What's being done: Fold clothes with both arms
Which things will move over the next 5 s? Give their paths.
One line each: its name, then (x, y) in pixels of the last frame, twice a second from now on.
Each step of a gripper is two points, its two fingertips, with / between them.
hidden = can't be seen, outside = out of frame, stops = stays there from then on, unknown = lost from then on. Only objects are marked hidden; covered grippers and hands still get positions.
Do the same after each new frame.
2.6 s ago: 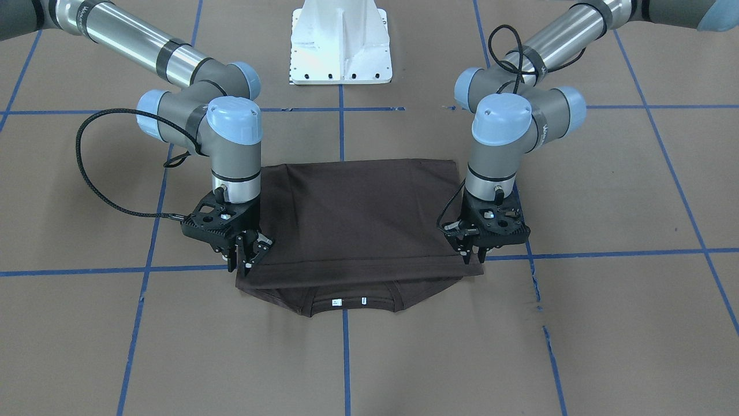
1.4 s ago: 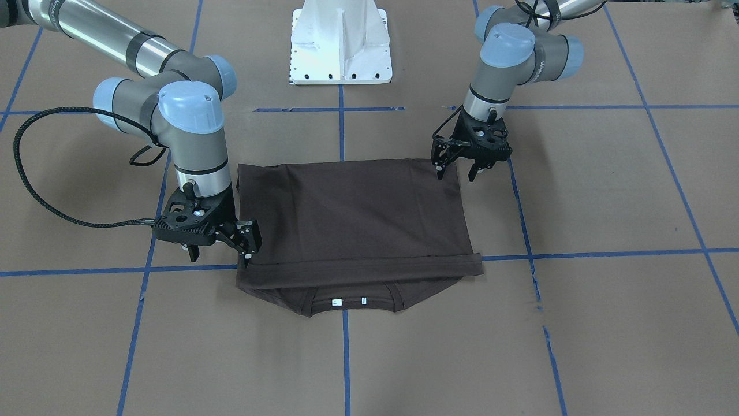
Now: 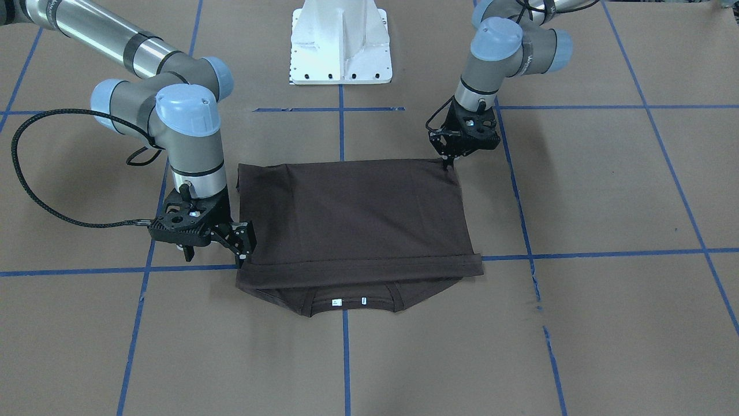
dark brown T-shirt: (356, 232) (386, 244) (423, 269) (435, 289) (436, 295) (436, 295) (436, 295) (436, 295) (436, 295) (436, 295) (417, 283)
robot's left gripper: (446, 167)/(446, 167) (498, 206)/(497, 206) (551, 298)/(550, 298) (546, 361)/(543, 361) (615, 359)/(569, 352) (623, 335)/(570, 325) (621, 332)/(569, 323) (619, 332)/(568, 322) stops
robot's right gripper: (239, 266)/(193, 259) (239, 266)/(194, 259) (240, 264)/(195, 258) (245, 260)/(200, 254) (289, 248)/(247, 243) (340, 260)/(309, 255) (348, 262)/(321, 257) (345, 260)/(321, 256) (346, 257)/(324, 254) (346, 255)/(328, 252) (336, 253)/(335, 252)

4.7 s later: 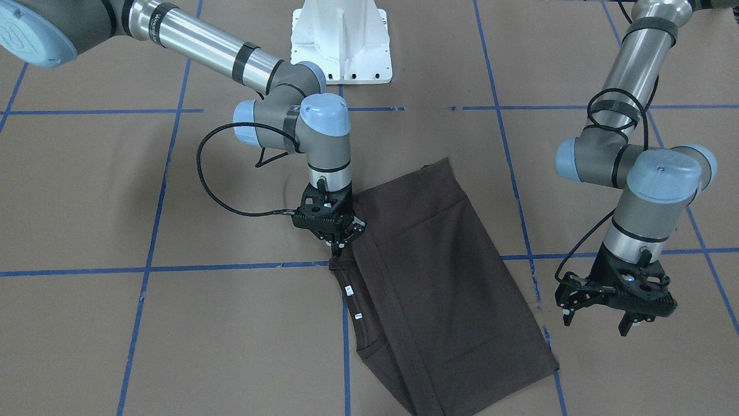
dark brown T-shirt: (436, 295) (409, 278) (382, 262) (361, 247) (342, 232) (329, 222) stops
robot's left gripper: (619, 331)/(567, 322) (607, 328)/(558, 319) (575, 317)/(528, 308) (570, 315)/(523, 306) (559, 311)/(513, 301) (528, 267)/(484, 253) (515, 222)/(474, 205) (520, 216)/(480, 202) stops
robot's right gripper: (339, 254)/(336, 254) (331, 251)/(330, 251) (300, 208)/(299, 208) (272, 170)/(271, 170) (262, 153)/(249, 153) (286, 128)/(249, 135) (311, 120)/(271, 131) (307, 118)/(268, 123) (298, 114)/(273, 120) (296, 117)/(277, 122) (288, 120)/(285, 121)

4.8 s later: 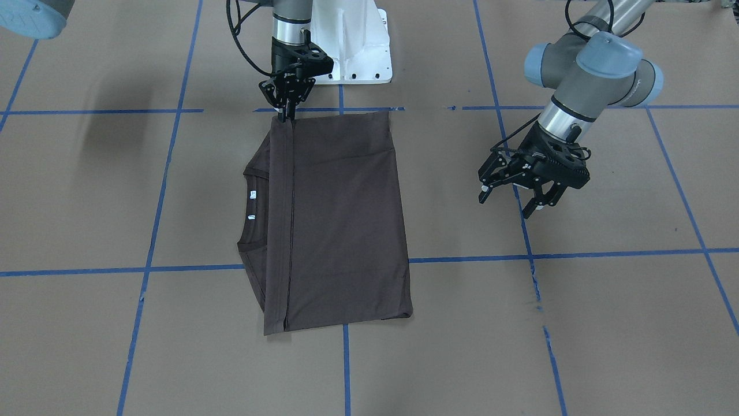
dark brown T-shirt: (329, 222) (329, 221) (328, 221) (323, 214) (320, 211) stops
robot's right gripper: (292, 119)/(282, 122) (288, 120)/(287, 120) (277, 117)/(277, 117) (259, 111)/(258, 111) (263, 107)/(252, 108) (279, 116)/(245, 119) (275, 116)/(253, 120) (264, 118)/(261, 119) (257, 119)/(256, 119) (247, 114)/(247, 113) (247, 111)/(246, 111)

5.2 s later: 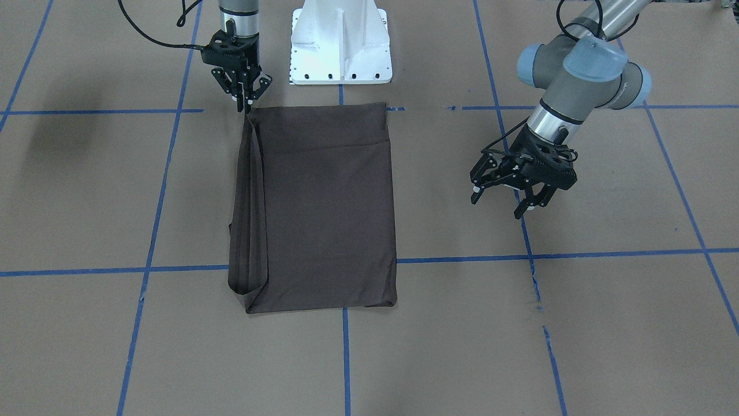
robot's left gripper: (514, 217)/(474, 203) (513, 217)/(473, 203) (511, 216)/(472, 203) (510, 216)/(471, 202) (510, 216)/(471, 202) (510, 216)/(471, 202) (503, 211)/(465, 197) (456, 173)/(421, 162) (416, 127)/(390, 124) (395, 109)/(377, 109) (388, 102)/(371, 103)
robot's right gripper: (247, 112)/(244, 111) (268, 113)/(239, 111) (268, 133)/(228, 130) (262, 135)/(223, 132) (251, 138)/(212, 133) (226, 147)/(186, 140) (226, 151)/(185, 145) (259, 140)/(220, 140) (265, 131)/(232, 130) stops

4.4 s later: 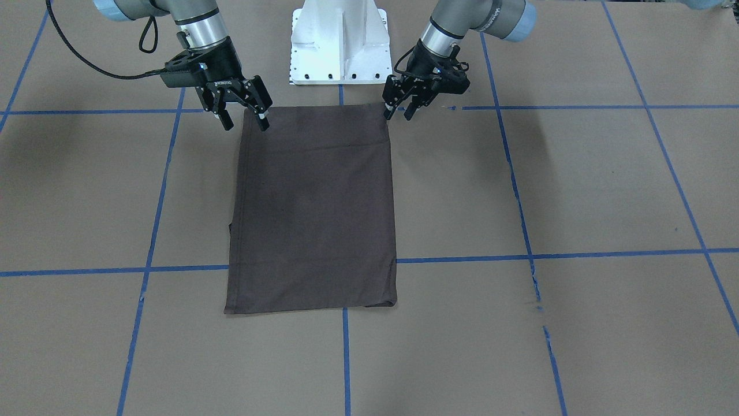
robot's left gripper: (398, 112)/(380, 112) (389, 103)/(371, 103) (385, 104)/(368, 104) (382, 107)/(366, 107) (384, 110)/(369, 111) (384, 111)/(370, 112) (376, 111)/(375, 111) stops
robot's right gripper: (265, 130)/(232, 130) (264, 131)/(231, 130) (264, 131)/(231, 130) (265, 130)/(232, 130) (265, 130)/(232, 130) (265, 130)/(232, 130) (265, 131)/(232, 130) (268, 127)/(241, 121) (273, 114)/(247, 104) (283, 112)/(260, 101) (282, 118)/(261, 107)

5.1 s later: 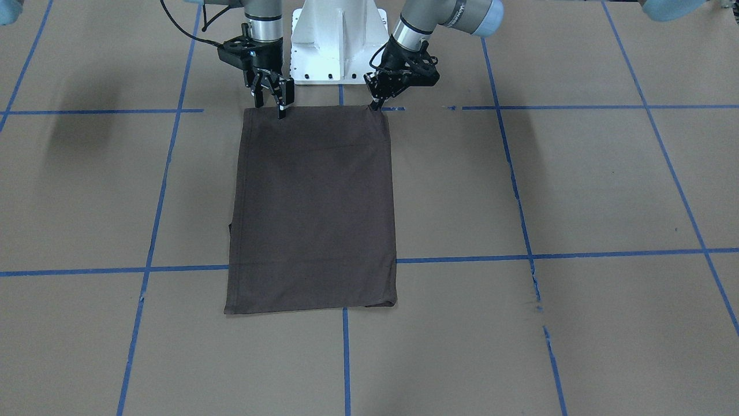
dark brown T-shirt: (314, 209) (314, 209) (314, 209) (314, 209) (314, 209) (314, 205) (319, 170) (324, 134) (324, 132) (323, 150) (320, 167)
robot's left gripper: (374, 110)/(374, 110) (374, 110)/(373, 110) (374, 110)/(374, 110) (374, 110)/(374, 110) (374, 110)/(373, 110) (373, 103)/(372, 103) (377, 69)/(376, 69) (387, 22)/(387, 22) (384, 51)/(383, 51) (383, 106)/(383, 106) (381, 154)/(380, 154)
robot's right gripper: (282, 118)/(261, 108) (286, 123)/(265, 112) (288, 125)/(268, 114) (289, 125)/(273, 116) (282, 123)/(281, 122) (287, 115)/(285, 115) (302, 73)/(301, 72) (298, 32)/(296, 31) (288, 60)/(287, 59) (281, 102)/(280, 101) (290, 141)/(288, 140)

